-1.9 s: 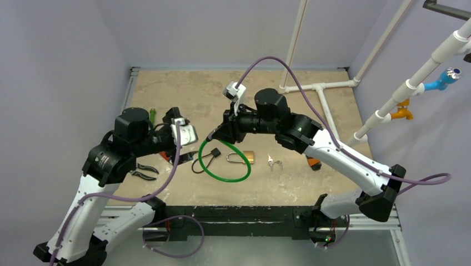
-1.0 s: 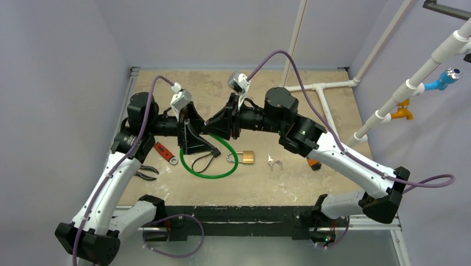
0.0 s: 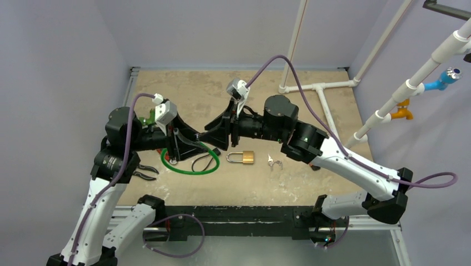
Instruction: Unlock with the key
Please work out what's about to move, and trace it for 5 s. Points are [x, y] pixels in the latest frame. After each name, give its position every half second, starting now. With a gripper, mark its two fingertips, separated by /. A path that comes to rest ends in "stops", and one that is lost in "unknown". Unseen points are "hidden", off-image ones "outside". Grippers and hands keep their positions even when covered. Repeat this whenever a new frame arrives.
robot's right gripper: [200, 137]/[204, 128] [211, 128]/[214, 120] [206, 137]/[208, 131] [206, 137]/[207, 135] [202, 139]/[202, 138] [198, 143]/[199, 140] [205, 139]/[206, 135] [202, 139]/[203, 138] [200, 140]/[200, 139] [202, 140]/[203, 136] [204, 139]/[206, 134]

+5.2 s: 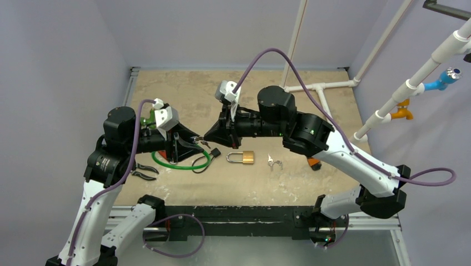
green cable lock: [181, 152] [180, 153] [181, 152] [181, 152] [180, 152] [175, 152] [168, 144] [165, 137] [165, 134] stops
robot's left gripper: [201, 138]/[203, 148] [200, 138]/[203, 148] [201, 138]/[203, 148] [200, 138]/[203, 148] [200, 137]/[203, 148] [196, 137]/[200, 147] [194, 134]/[197, 147] [190, 128]/[193, 141] [189, 126]/[191, 138] [188, 118]/[191, 130] [190, 121]/[193, 133]
robot's right gripper: [204, 137]/[204, 136] [201, 138]/[202, 137] [205, 137]/[207, 132] [202, 137]/[202, 135] [200, 137]/[201, 136] [197, 137]/[197, 136] [198, 137]/[199, 137] [198, 133]/[198, 133] [197, 131]/[197, 131] [196, 126]/[197, 127] [203, 107]/[209, 114]

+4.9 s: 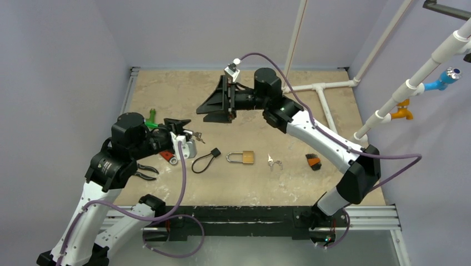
green cable lock: [165, 132] [173, 134] [185, 135] [187, 137] [197, 141] [206, 144] [209, 141] [206, 145] [201, 149] [199, 147] [199, 142]
dark metal cable-lock keys: [199, 137] [202, 128] [207, 113] [208, 108] [210, 108] [206, 115] [213, 112] [209, 116] [206, 121] [208, 118] [208, 112]
robot's left gripper: [190, 121]/[193, 133] [194, 115]/[199, 128] [203, 110]/[208, 119] [205, 109]/[209, 118] [203, 107]/[205, 114] [194, 98]/[194, 99] [189, 104]/[194, 124] [195, 114]/[195, 133] [197, 128]/[197, 133] [198, 125]/[198, 130] [196, 120]/[196, 125]
robot's right gripper: [197, 111]/[204, 119] [233, 105]/[240, 98] [214, 145]/[218, 129] [207, 134]/[208, 131] [213, 135]/[214, 133] [215, 141]/[216, 140] [225, 138]/[226, 136] [219, 144]/[220, 142] stops

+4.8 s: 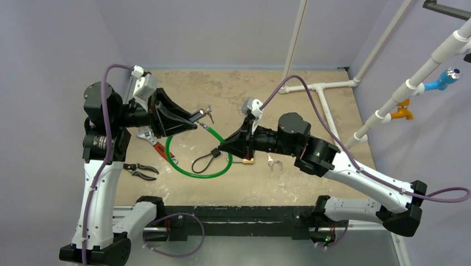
green cable lock: [199, 143] [200, 139] [210, 128] [217, 117] [219, 116] [219, 122] [221, 127] [222, 131] stops
dark metal cable-lock keys: [209, 114] [208, 108] [207, 95] [205, 86] [204, 87] [204, 94] [206, 98] [208, 102] stops
robot's left gripper: [197, 119]/[197, 125] [195, 113]/[196, 119] [191, 99]/[194, 101] [195, 101]/[198, 104] [194, 91]/[197, 93] [191, 113]/[194, 115] [182, 97]/[198, 108] [176, 129]/[189, 140] [171, 147]/[184, 161] stops
robot's right gripper: [219, 146]/[220, 144] [223, 139]/[224, 138] [235, 122]/[237, 122] [241, 118]/[242, 118] [252, 102]/[253, 103] [249, 124]/[251, 124] [246, 124]/[258, 125] [263, 133]/[276, 134] [268, 157]/[278, 157] [266, 161]/[274, 161] [268, 158]/[270, 158]

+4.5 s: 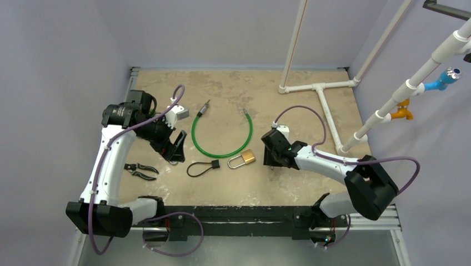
silver keys on a ring: [272, 162] [266, 160] [261, 157] [245, 156] [225, 156] [219, 156] [217, 156] [215, 156] [216, 155] [218, 152] [219, 151]
robot's left gripper: [172, 146]/[184, 160] [172, 146]/[185, 159] [175, 145]/[187, 159] [192, 148]/[196, 168] [199, 137]/[199, 168] [213, 137]/[211, 156] [215, 145]/[214, 153] [213, 145]/[214, 150] [215, 148]/[215, 149] [214, 146]/[214, 147] [216, 144]/[216, 144]
robot's right gripper: [266, 161]/[275, 161] [268, 158]/[270, 158] [265, 156]/[266, 156] [241, 152]/[242, 152] [228, 153]/[229, 153] [222, 155]/[222, 154] [218, 153]/[219, 153] [216, 153]/[216, 153] [215, 153]/[215, 152] [216, 152]/[218, 148] [220, 145]/[222, 141]

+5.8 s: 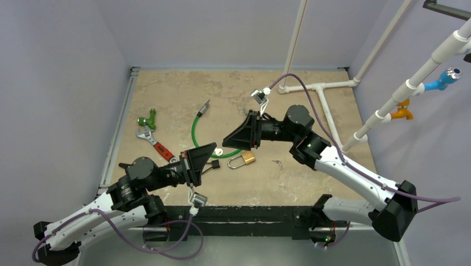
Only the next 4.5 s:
silver keys on a ring: [219, 152] [221, 154] [220, 152] [225, 151] [249, 155] [279, 156] [289, 149] [286, 145] stops
robot's left gripper: [217, 145]/[217, 145] [219, 145]/[219, 145] [219, 142]/[219, 142] [219, 139]/[217, 140] [215, 124]/[217, 152] [227, 151]/[233, 171] [247, 149]/[253, 166] [247, 152]/[255, 170] [245, 149]/[252, 167] [246, 150]/[251, 163]
robot's right gripper: [222, 144]/[223, 141] [221, 145]/[221, 142] [219, 150]/[219, 149] [222, 150]/[222, 150] [251, 155]/[252, 154] [280, 156]/[280, 156] [289, 148]/[290, 147] [287, 142]/[288, 141] [284, 142]/[284, 142] [281, 141]/[282, 140]

